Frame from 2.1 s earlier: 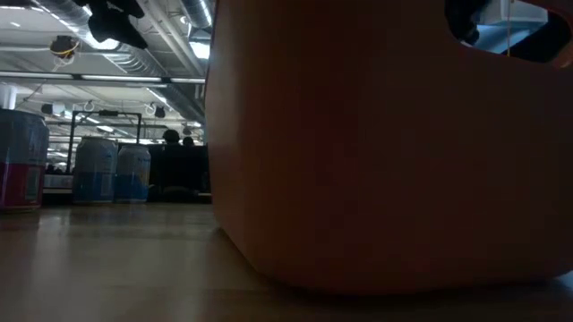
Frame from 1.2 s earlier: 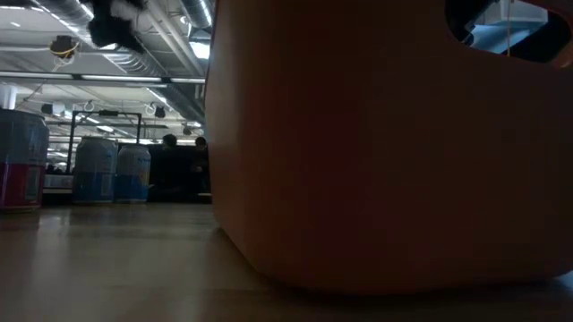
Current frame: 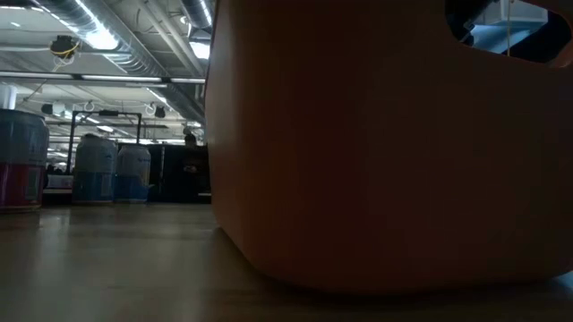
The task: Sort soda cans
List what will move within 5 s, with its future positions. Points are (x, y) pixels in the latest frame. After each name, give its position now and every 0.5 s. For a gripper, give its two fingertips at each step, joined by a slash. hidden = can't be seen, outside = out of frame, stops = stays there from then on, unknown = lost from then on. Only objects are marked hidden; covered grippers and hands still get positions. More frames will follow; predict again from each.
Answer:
orange plastic basket: (403, 136) (403, 136) (403, 136) (403, 136) (403, 136) (403, 136) (403, 136) (403, 136) (307, 136) (268, 136) (267, 136)
green Sprite can: hidden hidden hidden hidden hidden hidden (31, 72) (59, 73) (21, 73) (21, 38) hidden
left gripper: outside outside outside outside outside outside (3, 33)/(51, 24) (20, 36)/(75, 25) outside outside outside
right gripper: (423, 72)/(441, 75) (423, 72)/(441, 75) (423, 72)/(441, 75) (421, 70)/(439, 74) (420, 69)/(438, 73) (417, 67)/(435, 71) (420, 74)/(438, 77) (462, 121)/(479, 123) (412, 128)/(427, 130) (360, 122)/(374, 124) (403, 111)/(416, 113)

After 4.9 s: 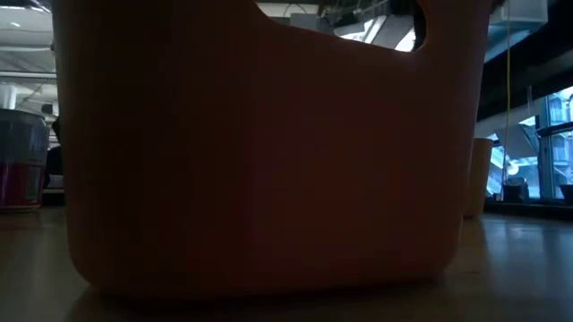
orange plastic basket: (267, 136) (267, 136) (90, 131) stops
green Sprite can: hidden (252, 5) (247, 23) (279, 112) (292, 161) stops
left gripper: outside outside outside (259, 88)/(277, 73) (274, 135)/(292, 123) (277, 136)/(296, 122) outside outside outside outside outside
right gripper: (394, 100)/(407, 103) (439, 152)/(452, 152) (302, 140)/(315, 146) (403, 70)/(407, 79) (389, 110)/(395, 122) (389, 110)/(395, 122) (352, 86)/(362, 109) (315, 63)/(329, 95) (281, 48)/(295, 85) (273, 80)/(290, 97) (270, 107)/(289, 115)

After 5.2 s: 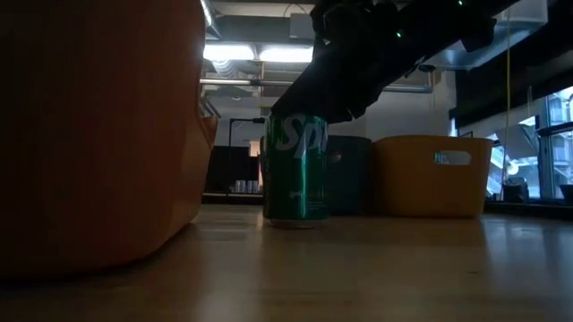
green Sprite can: (295, 163) (293, 163) (294, 163) (295, 163) (325, 120) (364, 92) (394, 111) (390, 143) hidden hidden hidden
right gripper: (269, 116)/(288, 123) (268, 116)/(286, 123) (269, 119)/(288, 127) (269, 123)/(288, 131) (302, 84)/(320, 91) (343, 64)/(363, 69) (373, 90)/(398, 92) (370, 130)/(395, 134) (369, 156)/(394, 159) (365, 156)/(394, 159) (363, 143)/(390, 144)

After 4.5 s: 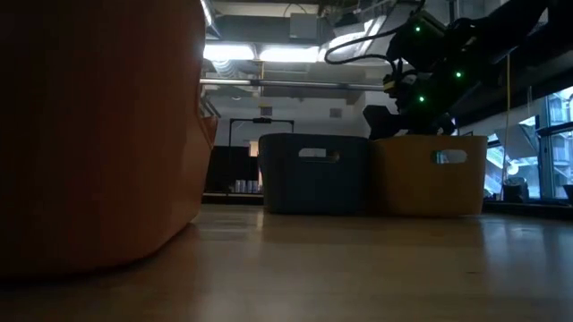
right gripper: (365, 156)/(394, 159) (363, 143)/(390, 144) (362, 130)/(386, 128) (360, 125)/(385, 122) (360, 125)/(384, 122) (359, 125)/(383, 123) (362, 141)/(381, 140) stops

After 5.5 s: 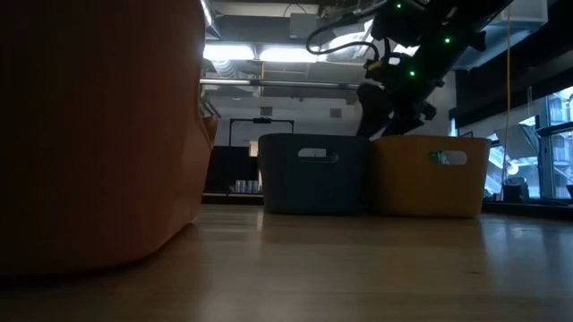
orange plastic basket: (90, 131) (90, 131) (94, 134) (99, 137) (104, 141) stops
left gripper: outside (152, 103)/(170, 98) (162, 120)/(179, 116) (174, 141)/(191, 137) (186, 163)/(202, 159) (184, 148)/(201, 144) (173, 118)/(195, 113) (135, 54)/(150, 39) outside outside outside

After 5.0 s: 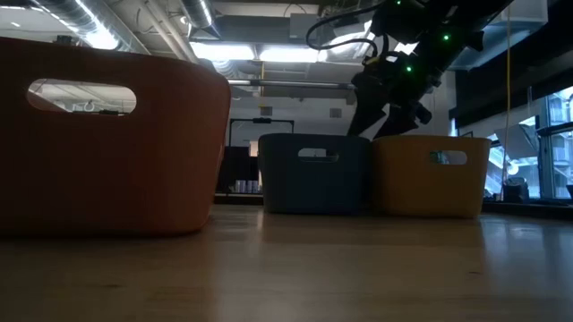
pink and white can: hidden hidden hidden hidden hidden (99, 9) (113, 63) hidden hidden hidden hidden
left gripper: outside outside outside outside outside outside (104, 59)/(131, 52) (105, 100)/(133, 93) (107, 150)/(136, 144) (106, 138)/(142, 131) (116, 75)/(147, 66)

